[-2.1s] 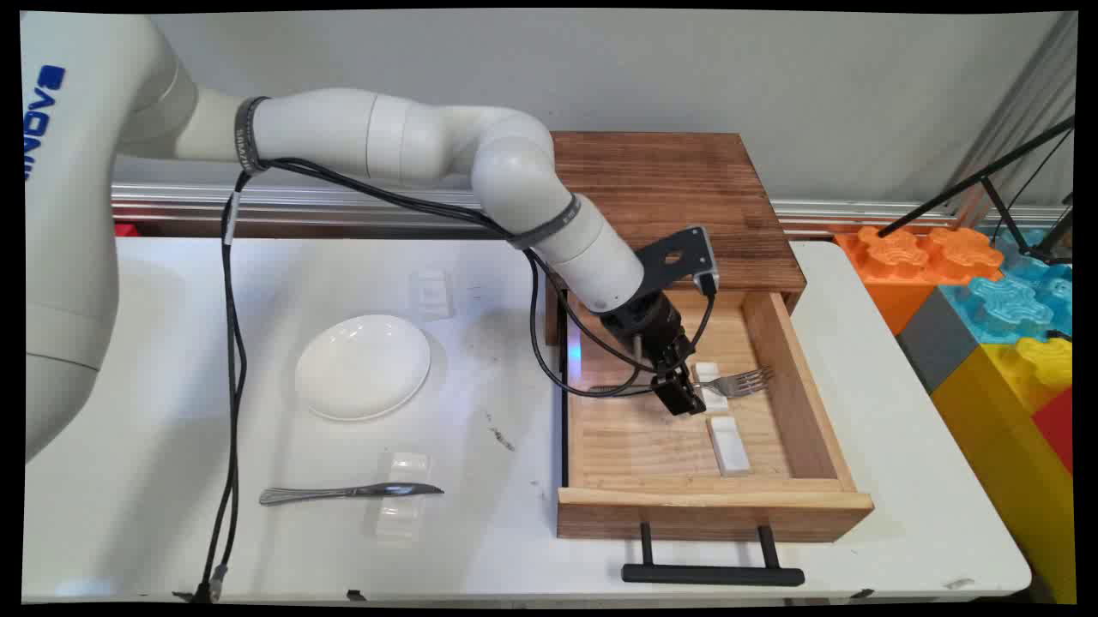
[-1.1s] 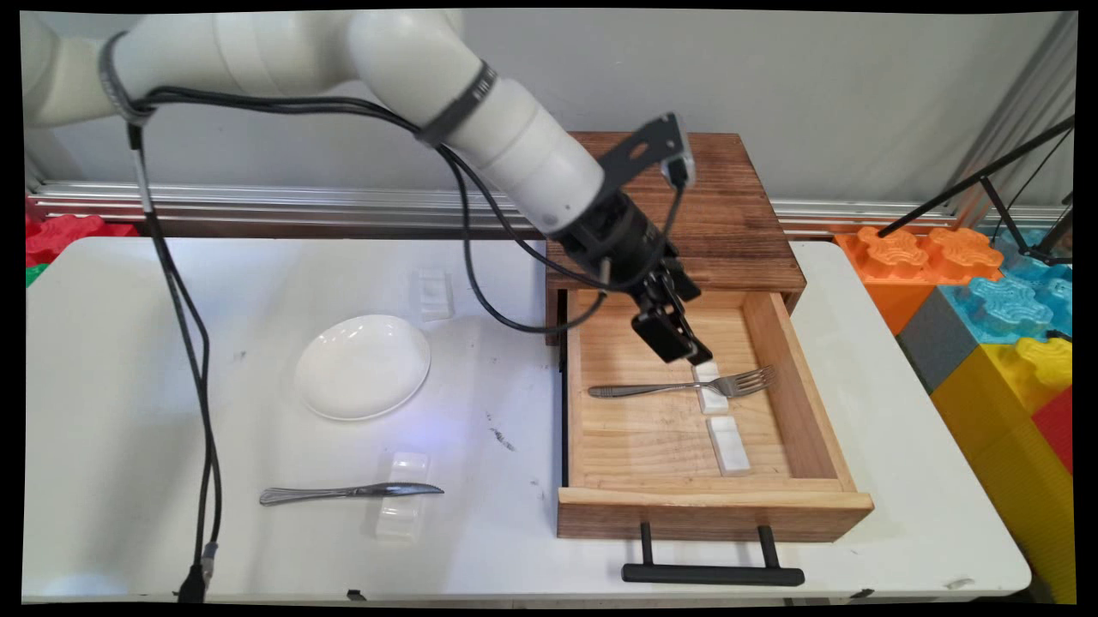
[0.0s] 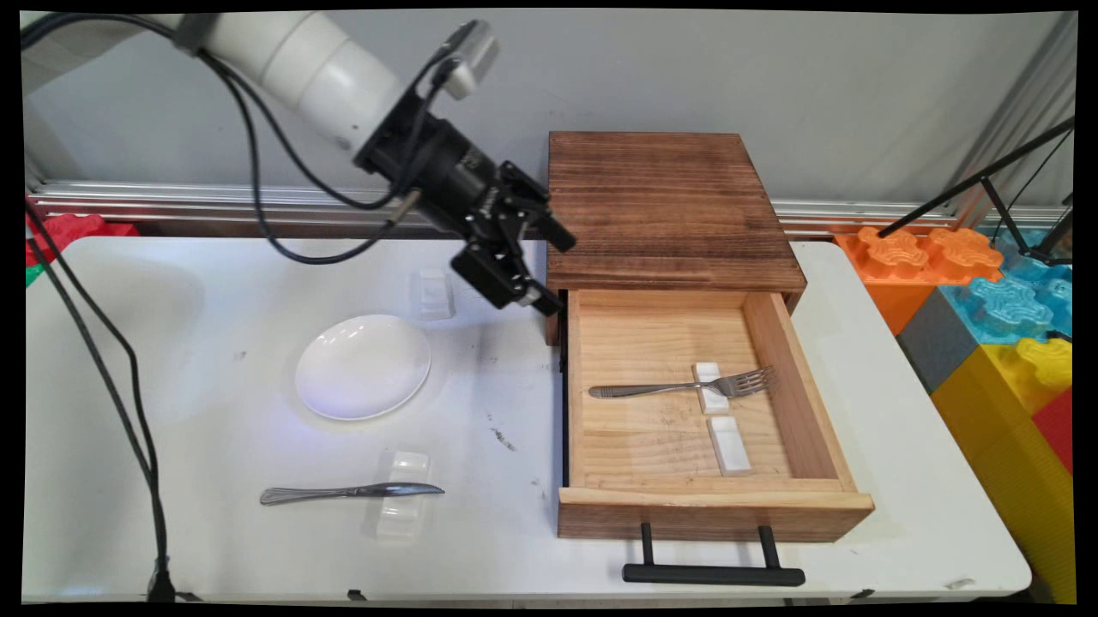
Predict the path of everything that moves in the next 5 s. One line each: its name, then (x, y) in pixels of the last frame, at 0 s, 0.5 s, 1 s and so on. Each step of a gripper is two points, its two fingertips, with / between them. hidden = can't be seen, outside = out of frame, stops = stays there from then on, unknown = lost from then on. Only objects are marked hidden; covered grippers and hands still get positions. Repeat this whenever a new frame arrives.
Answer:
black robot gripper: (554, 308)/(570, 243) (490, 331)/(511, 266) (427, 353)/(452, 289) (372, 378)/(401, 314) (353, 414)/(382, 349) (334, 451)/(363, 384) (324, 480)/(354, 411) (329, 497)/(358, 428) (330, 511)/(360, 440) (328, 518)/(360, 446) (336, 513)/(360, 461)

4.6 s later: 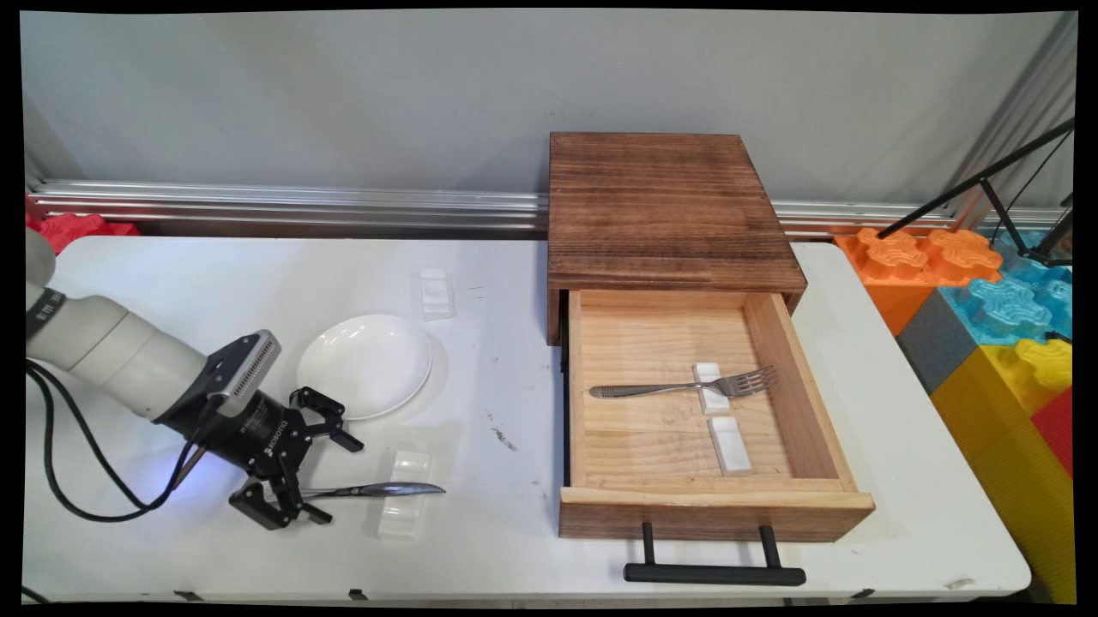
silver table knife: (352, 492) (352, 492) (351, 492) (349, 489) (342, 481) (336, 459) (341, 435) (405, 410) (469, 384) (540, 380) (609, 387)
black robot gripper: (328, 519)/(360, 447) (339, 512)/(360, 464) (349, 504)/(360, 479) (350, 496)/(358, 485) (344, 489)/(353, 477) (340, 468)/(348, 456) (345, 446)/(355, 430) (405, 422)/(412, 405) (465, 399)/(469, 380) (534, 395)/(537, 375) (602, 401)/(605, 381)

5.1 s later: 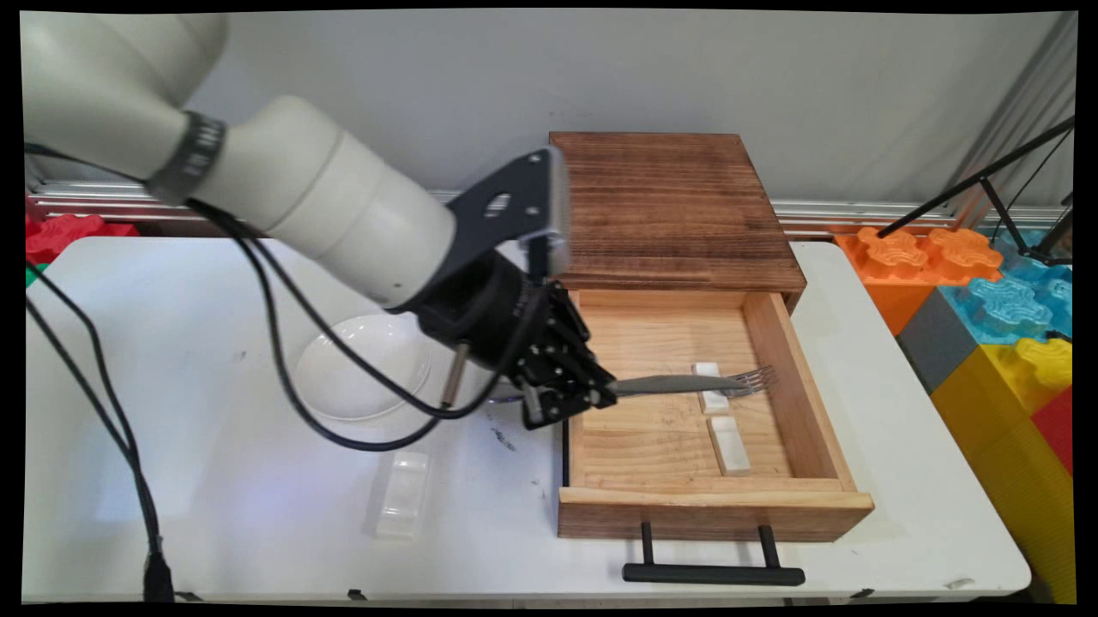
silver table knife: (618, 387) (671, 387) (696, 397) (717, 408) (719, 413) (707, 419) (695, 424) (685, 430) (681, 435) (681, 442) (681, 448)
black robot gripper: (611, 401)/(614, 382) (662, 401)/(662, 382) (691, 409)/(690, 392) (714, 419)/(712, 403) (717, 423)/(715, 408) (706, 429)/(703, 414) (695, 435)/(691, 419) (685, 440)/(682, 425) (682, 448)/(677, 427) (683, 459)/(675, 425) (684, 470)/(673, 422)

